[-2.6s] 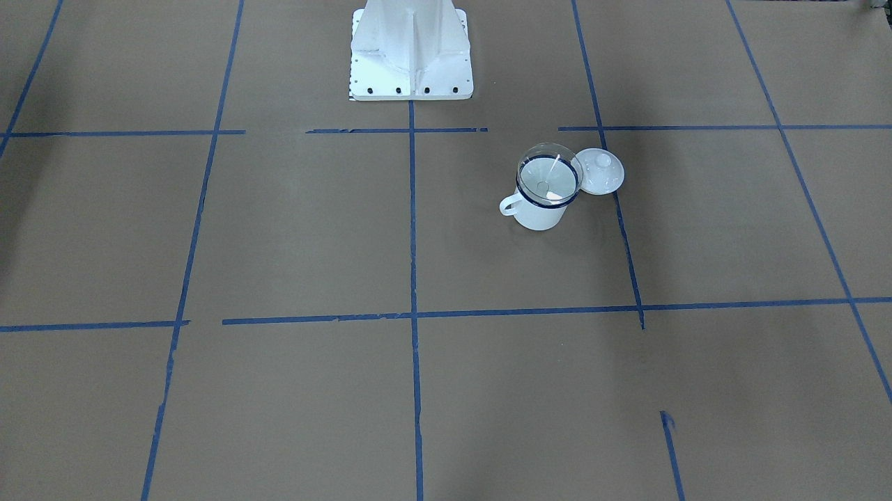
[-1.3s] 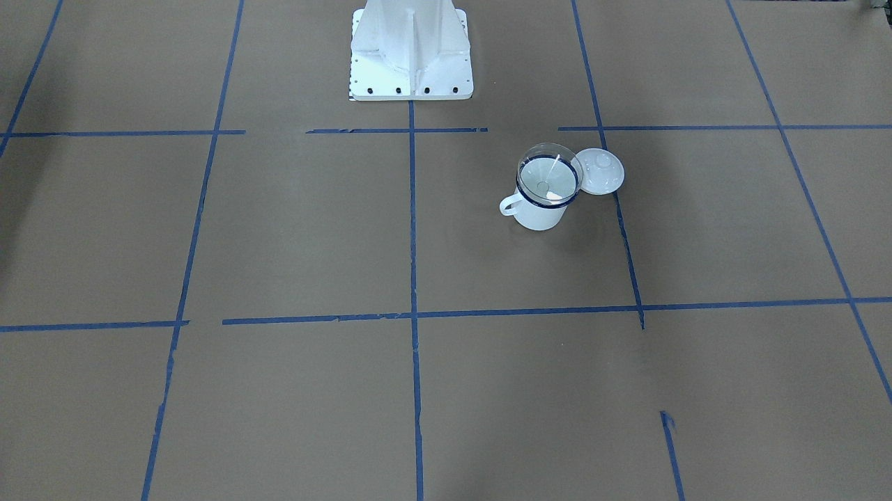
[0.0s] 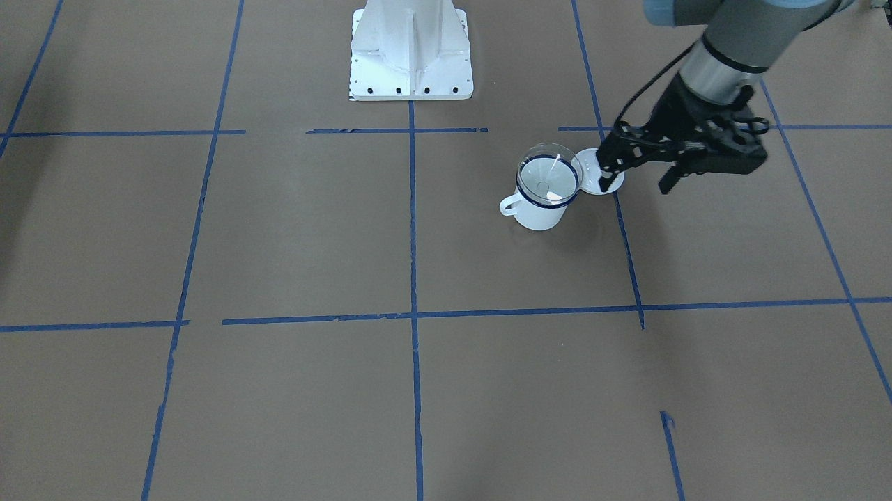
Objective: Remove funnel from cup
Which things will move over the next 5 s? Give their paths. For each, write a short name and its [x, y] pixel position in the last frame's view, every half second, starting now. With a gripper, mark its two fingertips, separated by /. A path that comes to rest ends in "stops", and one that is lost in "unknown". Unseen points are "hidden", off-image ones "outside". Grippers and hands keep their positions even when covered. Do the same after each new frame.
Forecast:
clear funnel: [549, 177] [549, 177] [549, 177] [549, 177] [549, 178] [549, 182] [565, 173] [590, 172] [590, 287] [589, 388] [583, 403]
robot's left gripper: [656, 191]/[601, 188] [561, 184]/[510, 188] [541, 183]/[501, 188] [534, 184]/[505, 187] [530, 184]/[509, 187] [521, 184]/[517, 184] [537, 153]/[535, 153] [559, 177]/[558, 178] [577, 299]/[576, 300] [587, 398]/[587, 399] [583, 414]/[583, 415]

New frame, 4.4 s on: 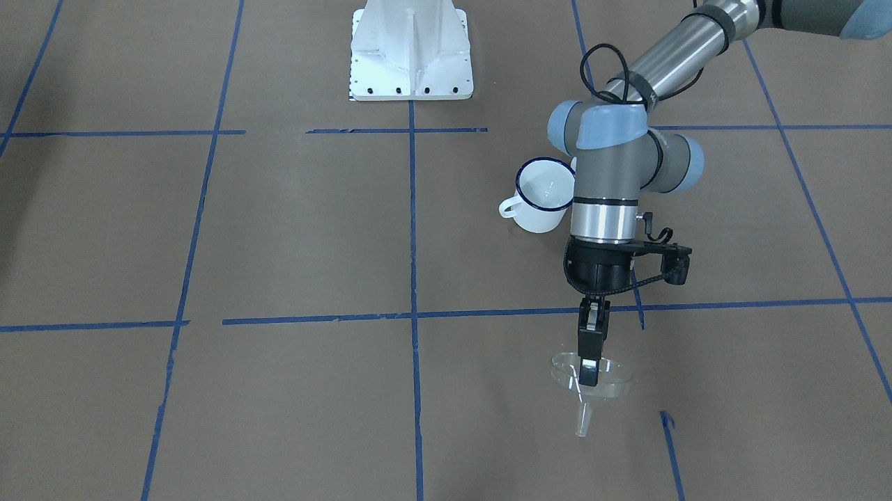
clear funnel: [590, 385] [584, 401] [580, 408] stops
robot's left gripper: [589, 391]/[588, 391] [585, 415]/[584, 416] [577, 406]/[575, 414] [571, 348]/[546, 361] [611, 218]/[564, 224] [656, 139]/[606, 141] [637, 140]/[593, 141] [628, 152]/[586, 154] [615, 164]/[579, 166] [617, 165]/[584, 167] [616, 166]/[588, 167]

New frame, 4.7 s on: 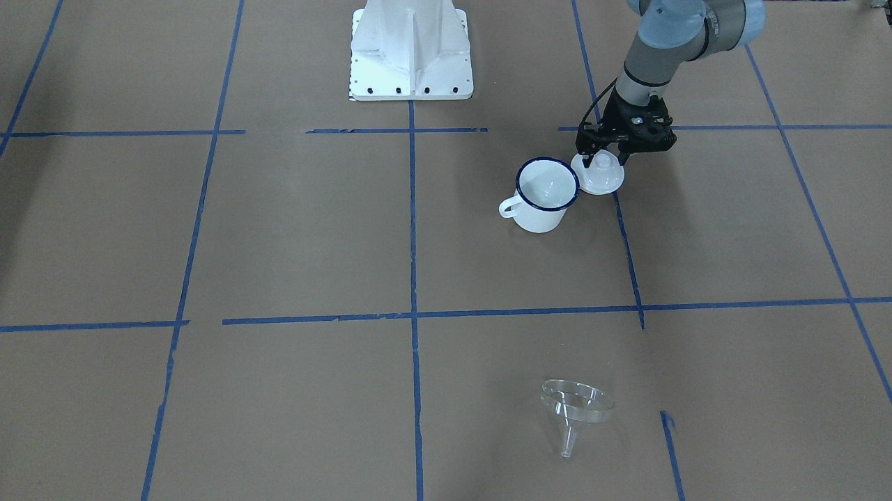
white round lid: [598, 171] [597, 171] [594, 171] [586, 170] [577, 170] [562, 175] [550, 178] stops
robot's left gripper: [617, 165]/[586, 167] [611, 166]/[591, 168] [619, 160]/[602, 160] [640, 136]/[620, 137] [592, 163]/[572, 165] [568, 172]/[549, 174] [562, 169]/[543, 171] [562, 169]/[544, 172] stops

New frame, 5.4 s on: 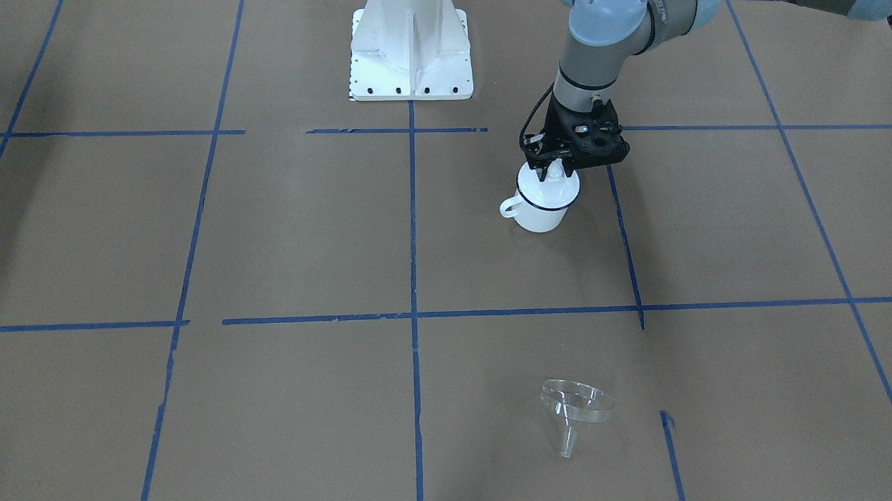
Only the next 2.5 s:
robot's left gripper: [568, 174]/[539, 178] [616, 172]/[562, 173] [810, 182]/[746, 170] outside outside outside

